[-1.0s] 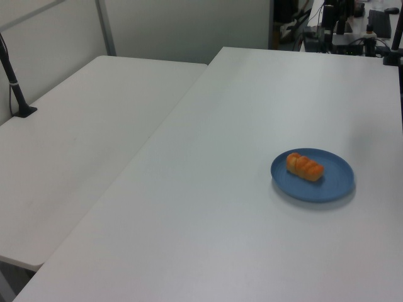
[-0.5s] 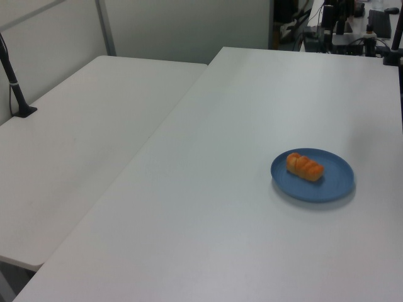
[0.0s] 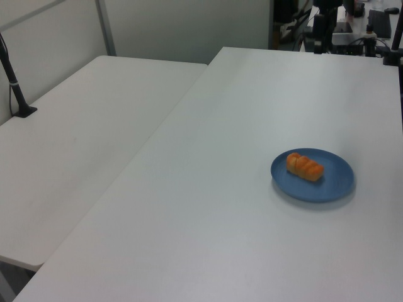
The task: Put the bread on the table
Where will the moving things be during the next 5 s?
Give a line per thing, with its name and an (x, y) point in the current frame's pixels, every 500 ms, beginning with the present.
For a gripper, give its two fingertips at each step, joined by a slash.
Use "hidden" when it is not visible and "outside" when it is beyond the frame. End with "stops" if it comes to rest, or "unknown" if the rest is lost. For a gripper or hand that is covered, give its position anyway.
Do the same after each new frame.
bread roll: (305, 167) (305, 167) (305, 167) (305, 167) (303, 165) (307, 143) (314, 99) (324, 58) (326, 48) (325, 67) (322, 85)
gripper: (327, 44)/(318, 53) (324, 83)/(317, 95) (315, 118)/(304, 132) (310, 148)/(299, 164) (309, 162)/(302, 172) (306, 148)/(304, 151) (316, 103)/(315, 105) (322, 56)/(321, 57) (328, 47)/(327, 48) (326, 67)/(325, 69) (322, 88)/(321, 89)

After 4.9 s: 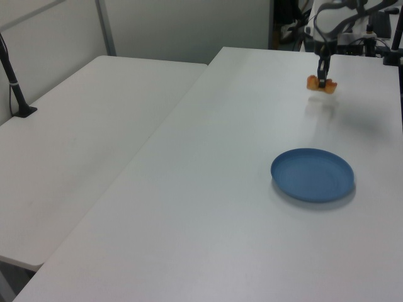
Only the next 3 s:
bread roll: (322, 85) (322, 87) (321, 84) (317, 94) stops
gripper: (322, 85)/(322, 86) (322, 90)/(320, 96) (323, 79)/(317, 90) (324, 75)/(318, 86) (324, 52)/(317, 62) (321, 44)/(313, 54) (321, 45)/(314, 55)

